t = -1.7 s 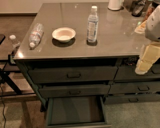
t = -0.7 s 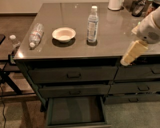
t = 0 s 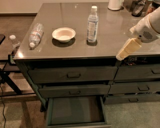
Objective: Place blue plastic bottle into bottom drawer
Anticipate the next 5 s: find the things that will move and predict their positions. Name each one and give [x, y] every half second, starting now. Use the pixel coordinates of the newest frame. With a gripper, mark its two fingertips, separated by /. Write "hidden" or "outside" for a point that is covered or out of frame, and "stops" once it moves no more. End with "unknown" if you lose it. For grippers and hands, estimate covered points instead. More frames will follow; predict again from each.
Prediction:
robot gripper with tan fingers: [118, 58]/[130, 30] [111, 54]/[126, 31] [106, 48]/[122, 31] [104, 45]/[121, 29] [99, 42]/[116, 27] [93, 38]/[109, 25] [91, 37]/[106, 24] [88, 36]/[103, 23] [86, 35]/[100, 22] [84, 35]/[98, 23] [85, 33]/[94, 25]

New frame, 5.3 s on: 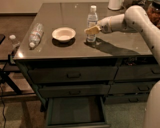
clear plastic bottle with blue label: [92, 25] [93, 26] [94, 27] [96, 29] [99, 31] [102, 35] [108, 45] [107, 51] [102, 69] [100, 84] [98, 86]
robot gripper with tan fingers: [86, 31]/[92, 26] [86, 32]/[92, 27] [87, 33]/[93, 28] [89, 35]/[95, 30] [91, 38]/[97, 31] [94, 42]/[100, 35] [98, 52]/[105, 44] [97, 59]/[104, 50] [95, 77]/[100, 68] [93, 91]/[98, 82] [91, 93]/[96, 85]

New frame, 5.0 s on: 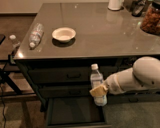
clear plastic bottle with blue label: [98, 86] [94, 91] [93, 93] [89, 98] [87, 100] [86, 101] [85, 102] [85, 104] [84, 105] [84, 109] [83, 110]
robot gripper with tan fingers: [91, 93]/[96, 85] [88, 96]/[93, 89] [87, 97]/[92, 91] [83, 101]/[87, 96] [81, 103]/[85, 99] [80, 104]/[84, 100] [79, 104]/[83, 101] [79, 105]/[83, 103] [78, 106]/[82, 105] [79, 109]/[82, 109] [78, 110]/[81, 111]

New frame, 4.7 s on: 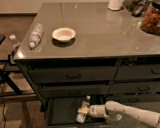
clear plastic bottle with blue label: [84, 110] [83, 110] [81, 111] [80, 111] [80, 112] [80, 112] [79, 111] [78, 111] [78, 111] [77, 111] [76, 112]
robot gripper with tan fingers: [78, 110]/[82, 110] [77, 110]/[81, 111] [76, 110]/[79, 112] [75, 111]/[78, 113] [75, 111]/[78, 113] [75, 111]/[78, 114] [75, 110]/[77, 114] [74, 109]/[76, 113] [74, 109]/[75, 113] [73, 110]/[75, 114] [72, 110]/[74, 114]

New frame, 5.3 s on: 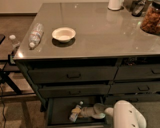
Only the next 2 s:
clear plastic bottle with blue label: [76, 112] [75, 113] [75, 113] [74, 113] [70, 110]

